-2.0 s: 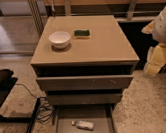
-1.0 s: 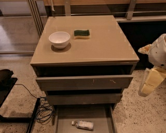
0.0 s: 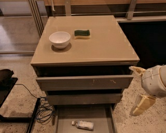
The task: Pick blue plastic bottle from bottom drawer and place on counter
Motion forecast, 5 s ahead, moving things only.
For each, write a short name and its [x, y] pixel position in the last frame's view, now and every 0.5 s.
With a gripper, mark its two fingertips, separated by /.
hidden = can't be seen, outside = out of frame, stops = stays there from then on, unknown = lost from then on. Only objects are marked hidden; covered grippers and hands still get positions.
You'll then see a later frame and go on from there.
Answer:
gripper: [129, 68]/[132, 115] [126, 70]/[129, 116] [115, 79]/[119, 121] [109, 88]/[110, 125] [106, 93]/[106, 127] [104, 93]/[104, 126] [101, 94]/[101, 125] [100, 96]/[99, 125] [100, 100]/[98, 129] [97, 105]/[95, 132] [94, 108]/[93, 132]

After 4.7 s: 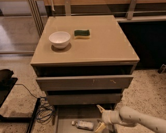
clear plastic bottle with blue and white label: [83, 125] [83, 125] [83, 125] [83, 125] [83, 125] [83, 124] [83, 125] [81, 127] [81, 128] [83, 127] [89, 125]
gripper: [97, 105]/[95, 132] [92, 110]/[91, 132] [90, 113]/[89, 132] [88, 115]/[88, 132] [88, 116]/[88, 132] [88, 117]/[86, 132] [87, 119]/[84, 132] [85, 122]/[83, 132] [85, 122]/[83, 132] [87, 122]/[85, 132] [93, 119]/[92, 130]

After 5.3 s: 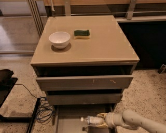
clear plastic bottle with blue and white label: [93, 121] [97, 115] [100, 111] [100, 110] [99, 109] [101, 100] [103, 88] [107, 77] [108, 72] [110, 62] [112, 44]
gripper: [97, 115]/[96, 126] [101, 110]/[101, 121] [104, 105]/[103, 118] [104, 104]/[103, 116] [102, 103]/[102, 115] [105, 93]/[105, 106] [108, 80]/[108, 95] [112, 69]/[112, 84] [113, 63]/[113, 79] [114, 53]/[114, 69] [116, 36]/[116, 51]

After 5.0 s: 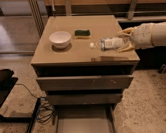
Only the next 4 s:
clear plastic bottle with blue and white label: [112, 44] [111, 33] [107, 34] [103, 37] [101, 42] [99, 45] [99, 45] [100, 43] [101, 44]
gripper: [116, 36]/[116, 51] [116, 26]/[114, 40] [112, 27]/[109, 40] [108, 31]/[106, 43] [106, 35]/[103, 46] [105, 37]/[102, 49] [105, 37]/[102, 49] [108, 33]/[103, 50] [113, 26]/[104, 56]

